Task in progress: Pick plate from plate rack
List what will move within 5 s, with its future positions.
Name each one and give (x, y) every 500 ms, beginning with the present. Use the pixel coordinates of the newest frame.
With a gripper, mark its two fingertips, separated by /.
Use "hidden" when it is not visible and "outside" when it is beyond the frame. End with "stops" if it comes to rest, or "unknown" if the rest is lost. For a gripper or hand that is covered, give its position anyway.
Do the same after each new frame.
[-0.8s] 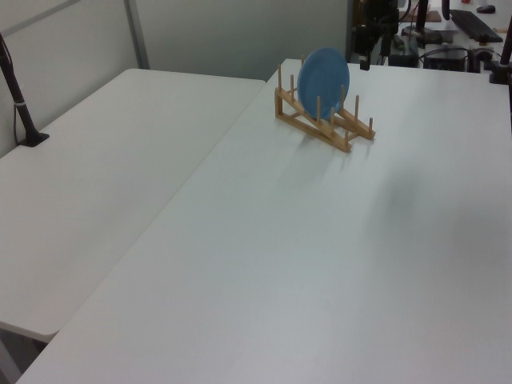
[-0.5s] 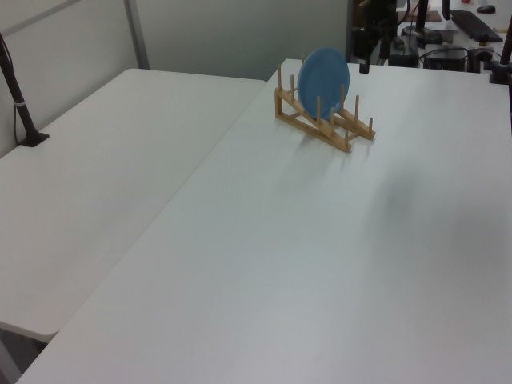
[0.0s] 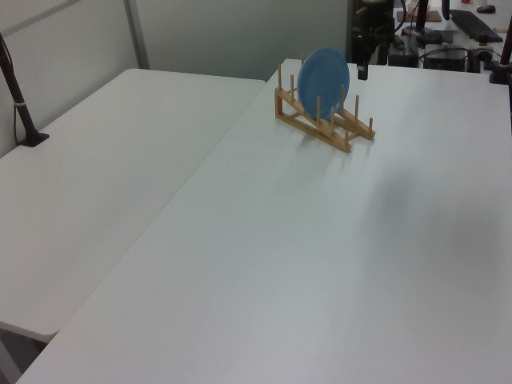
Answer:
blue plate: (323, 84) (323, 84) (323, 84) (323, 84) (323, 84) (323, 84) (323, 84) (323, 84) (322, 83) (323, 74) (306, 49)
gripper: (382, 66)/(363, 80) (378, 69)/(360, 83) (365, 61)/(348, 74) (346, 37)/(335, 53) (342, 23)/(337, 40) (335, 33)/(336, 52) (329, 42)/(332, 57) (325, 44)/(327, 55) (325, 47)/(326, 50) (327, 40)/(327, 43) (329, 1)/(329, 3)

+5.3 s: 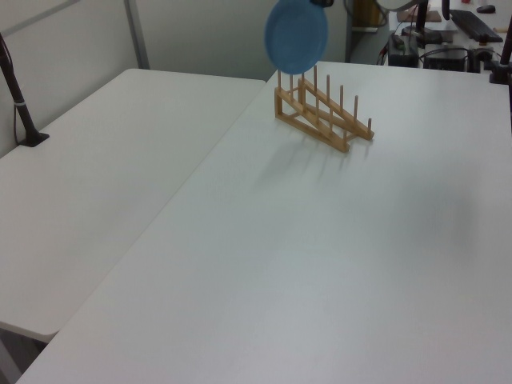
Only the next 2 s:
blue plate: (296, 34) (273, 104) (338, 177) (371, 198) (375, 204)
gripper: (315, 1)/(314, 4) (291, 79)/(290, 80) (352, 147)/(351, 148) (382, 172)/(381, 174) (383, 162)/(379, 171)

